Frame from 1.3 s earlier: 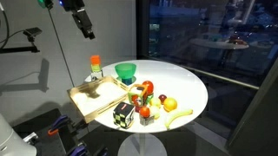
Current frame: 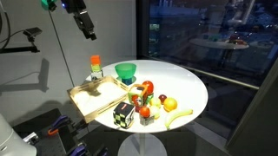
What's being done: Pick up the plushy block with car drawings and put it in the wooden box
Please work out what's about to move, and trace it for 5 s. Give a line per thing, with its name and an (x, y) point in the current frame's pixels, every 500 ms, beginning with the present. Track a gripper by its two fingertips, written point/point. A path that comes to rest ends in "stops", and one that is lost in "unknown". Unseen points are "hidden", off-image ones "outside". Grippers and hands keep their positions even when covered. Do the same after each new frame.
gripper: (94, 40)/(89, 39) (99, 40)/(94, 39) (108, 44)/(101, 42) (110, 48)/(104, 46) (110, 49)/(104, 46) (116, 51)/(109, 48) (125, 58)/(116, 55) (133, 72)/(123, 68) (136, 81)/(126, 76) (141, 87)/(130, 81) (144, 90)/(132, 85)

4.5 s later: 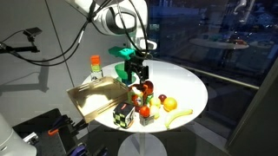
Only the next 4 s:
plush block with car drawings: (138, 95) (138, 95) (138, 95) (136, 93) (131, 87) (119, 86) (108, 87) (103, 90) (100, 95)
gripper: (141, 87)/(130, 81) (144, 90)/(132, 85) (144, 92)/(133, 87) (141, 89)/(135, 87) (132, 83)/(130, 81) (120, 82)/(117, 81) (108, 81)/(106, 80) (98, 83)/(95, 82) (99, 82)/(90, 79)

